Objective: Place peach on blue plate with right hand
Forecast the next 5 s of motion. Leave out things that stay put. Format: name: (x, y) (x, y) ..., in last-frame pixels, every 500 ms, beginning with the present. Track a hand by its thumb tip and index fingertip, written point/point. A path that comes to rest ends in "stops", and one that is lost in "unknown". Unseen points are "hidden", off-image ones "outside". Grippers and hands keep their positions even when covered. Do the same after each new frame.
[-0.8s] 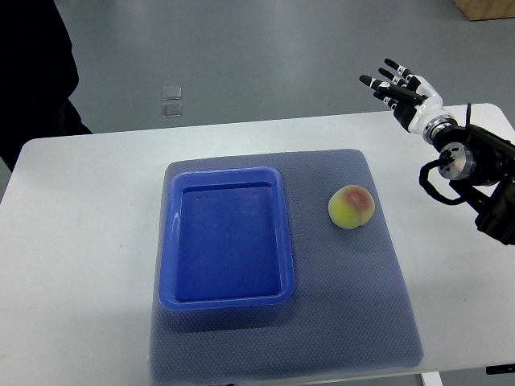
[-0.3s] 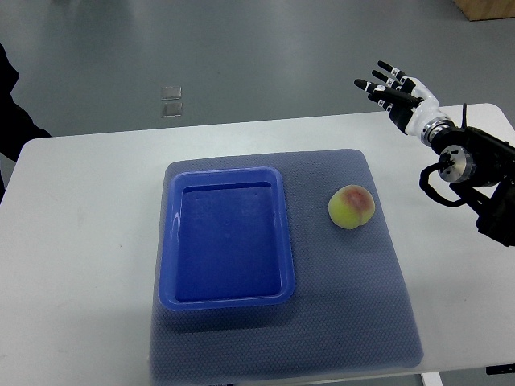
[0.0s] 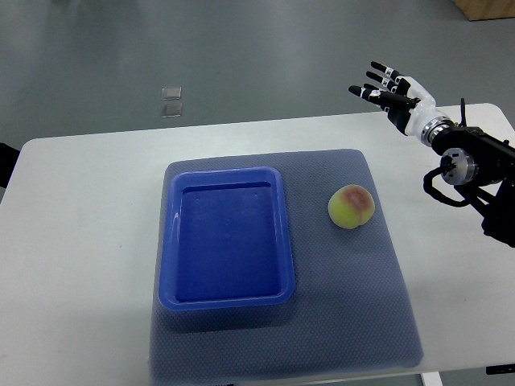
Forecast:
yellow-red peach: (352, 207) (352, 207) (352, 207) (352, 207) (352, 207) (308, 202) (265, 198) (217, 218) (210, 240) stops
black and white robot hand: (350, 88)/(372, 64) (324, 130)/(328, 86) (351, 185)/(315, 137) (367, 202)/(318, 162) (368, 218)/(319, 182) (325, 215)/(280, 182) (282, 213)/(241, 183) (236, 233)/(193, 207) (234, 251)/(179, 225) (241, 205)/(190, 162) (275, 153)/(252, 115)

